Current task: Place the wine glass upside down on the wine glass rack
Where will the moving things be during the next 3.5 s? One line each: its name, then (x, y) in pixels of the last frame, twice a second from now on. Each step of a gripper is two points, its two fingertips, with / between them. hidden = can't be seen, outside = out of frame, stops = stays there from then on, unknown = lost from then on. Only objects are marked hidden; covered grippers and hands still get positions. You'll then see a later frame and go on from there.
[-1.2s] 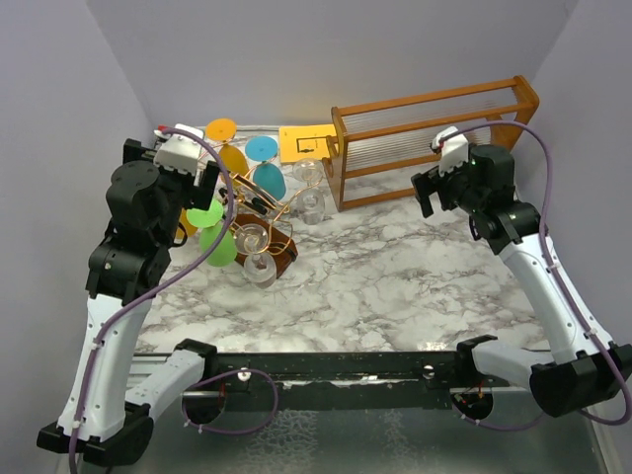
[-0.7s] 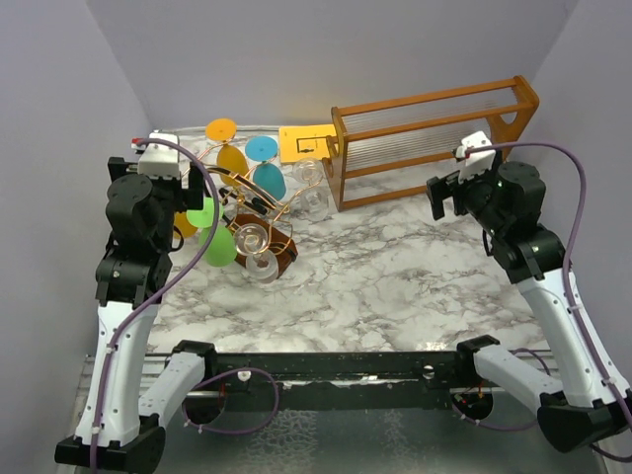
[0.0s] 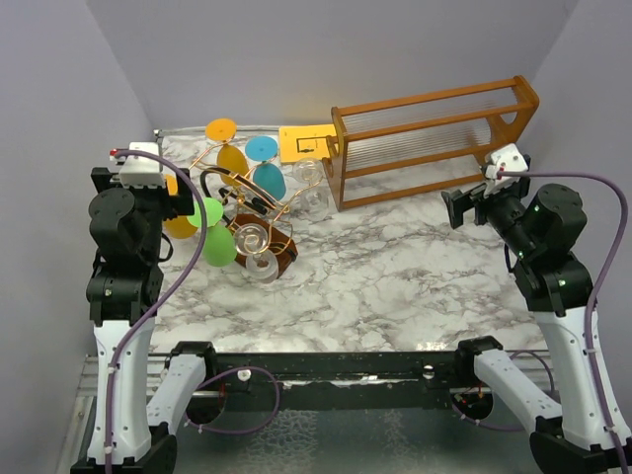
robot's left gripper: (131, 176)/(182, 177) (140, 176)/(190, 179) (139, 177)/(189, 180) (140, 179)/(189, 182) stops

